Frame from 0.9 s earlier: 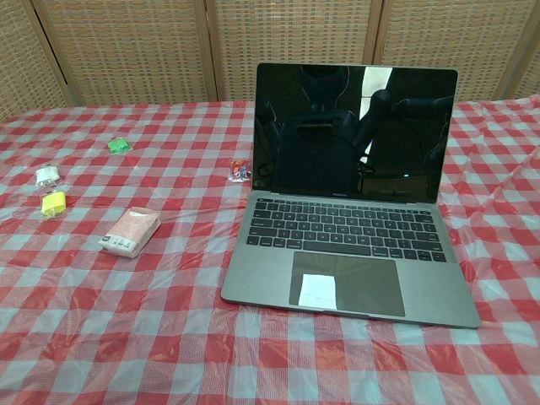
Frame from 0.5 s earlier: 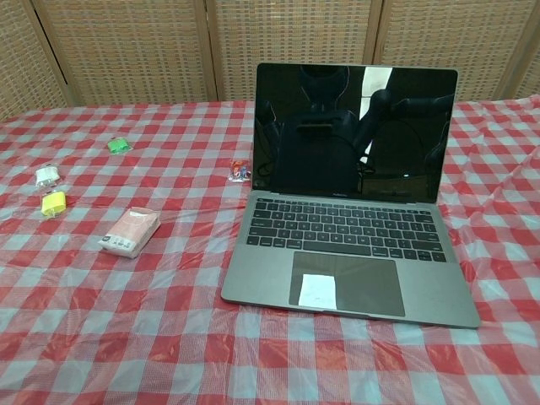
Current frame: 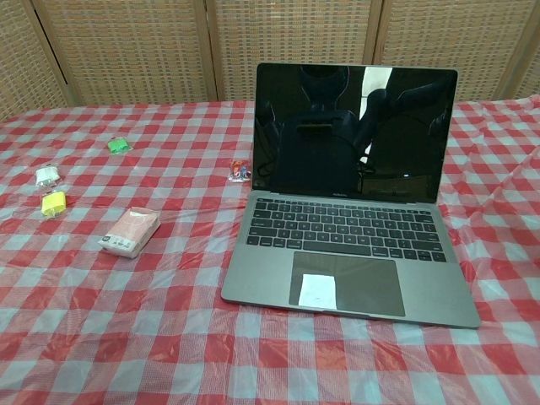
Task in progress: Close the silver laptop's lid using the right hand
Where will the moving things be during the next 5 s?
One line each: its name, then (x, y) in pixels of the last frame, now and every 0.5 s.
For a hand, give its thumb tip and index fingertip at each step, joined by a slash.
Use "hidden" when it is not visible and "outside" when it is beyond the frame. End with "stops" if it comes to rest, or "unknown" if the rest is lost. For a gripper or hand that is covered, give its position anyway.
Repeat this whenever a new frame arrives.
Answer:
silver laptop: (349, 197) (349, 197) (349, 197) (351, 195) (351, 201) (351, 221) (350, 249) (348, 258) stops
right robot hand: outside (456, 16)/(415, 17) (416, 45)/(386, 68) (412, 48)/(394, 69) (409, 60)/(390, 86) (405, 95)/(389, 130) (403, 157)/(392, 195) (414, 218)/(407, 252) (425, 240)/(413, 271) (421, 209)/(401, 240) outside

